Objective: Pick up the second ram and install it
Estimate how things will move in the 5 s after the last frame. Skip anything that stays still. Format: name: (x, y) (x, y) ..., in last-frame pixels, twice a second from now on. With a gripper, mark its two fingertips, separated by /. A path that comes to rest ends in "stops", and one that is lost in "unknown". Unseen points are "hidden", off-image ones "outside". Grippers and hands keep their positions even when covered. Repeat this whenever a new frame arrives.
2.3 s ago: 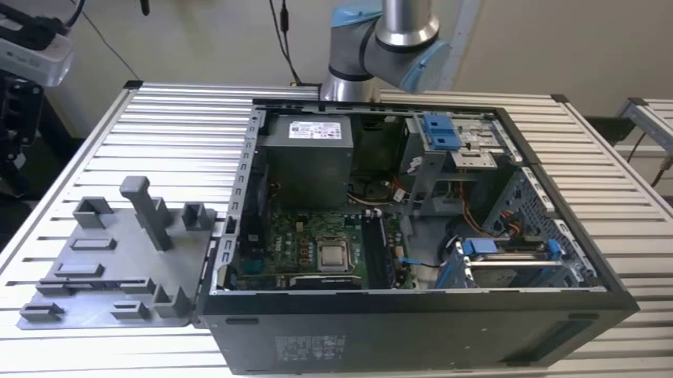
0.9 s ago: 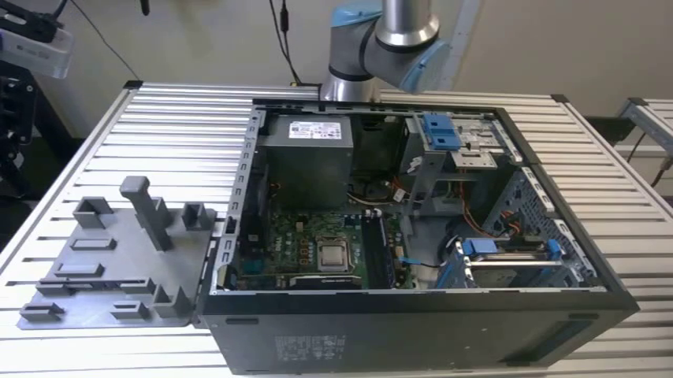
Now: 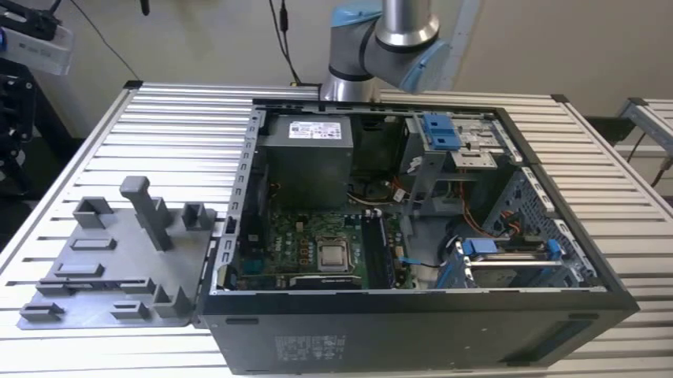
gripper: (12, 188)/(12, 189) (17, 180)/(16, 181) (17, 180)/(16, 180) (23, 172)/(10, 188) (28, 163)/(3, 195) (30, 165)/(6, 197) (33, 168)/(10, 200) (35, 172)/(12, 204) (38, 175)/(15, 206) (40, 178)/(18, 209) (43, 181)/(22, 212)

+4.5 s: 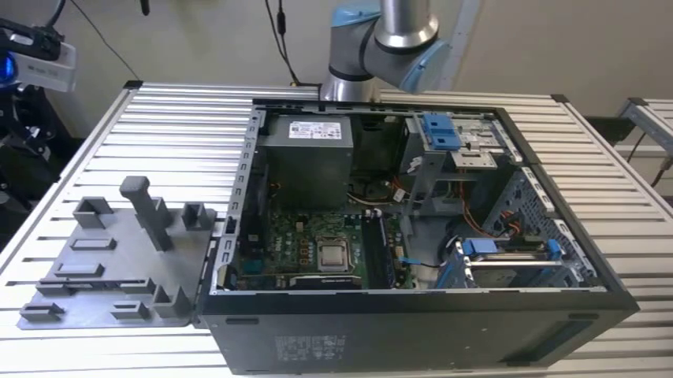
gripper: (40, 178)/(18, 209) (43, 181)/(22, 212) (46, 183)/(25, 214) (49, 186)/(28, 217) (52, 190)/(32, 221) (55, 193)/(35, 223) (57, 195)/(37, 225) (59, 196)/(39, 227) (61, 198)/(41, 228) stops

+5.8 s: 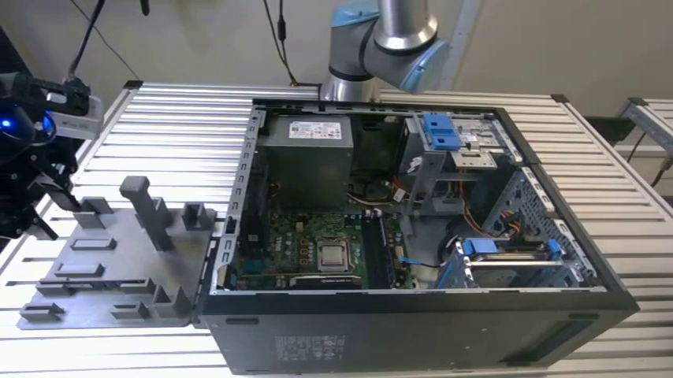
gripper: (68, 205)/(50, 235) (72, 209)/(54, 239) (76, 214)/(59, 243) (80, 218)/(64, 247) (82, 221)/(68, 250) (85, 225)/(71, 253) (88, 229)/(74, 258) (91, 235)/(77, 263) (94, 239)/(81, 267) (96, 242)/(84, 270) (99, 245)/(87, 273)

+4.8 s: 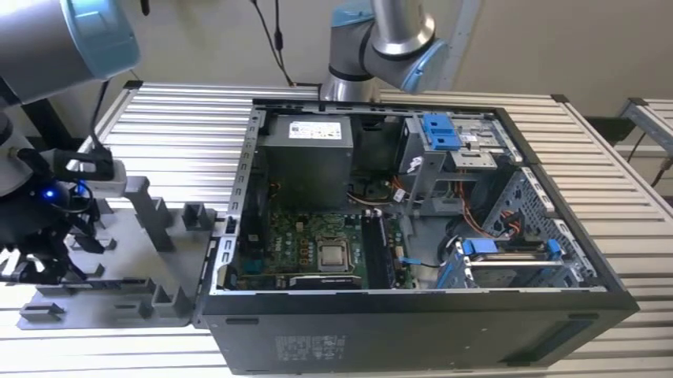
gripper: (98, 244)/(86, 272) (100, 248)/(88, 275) (100, 250)/(89, 278) (100, 253)/(90, 280) (102, 255)/(92, 282) (102, 258)/(92, 285) (102, 260)/(92, 288) (101, 261)/(91, 289) (101, 261)/(91, 289) (101, 261)/(91, 289) (99, 269)/(95, 281)

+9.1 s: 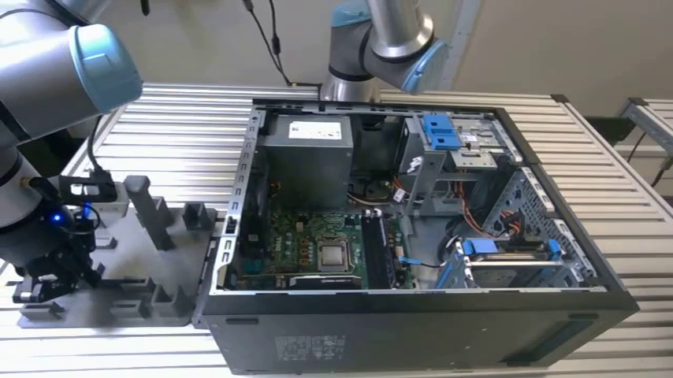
black RAM stick: (95, 285) (93, 283) (92, 281) (91, 280) (89, 278) (88, 277) (87, 275) (86, 274) (84, 271) (83, 269) (81, 267)
gripper: (97, 274)/(96, 277) (97, 274)/(96, 277) (96, 273)/(95, 275) (93, 271)/(92, 273) (91, 269)/(90, 271) (89, 267)/(88, 270) (88, 266)/(87, 269) (86, 265)/(85, 267) (84, 263)/(83, 266) (82, 261)/(80, 264) (79, 259)/(78, 262)

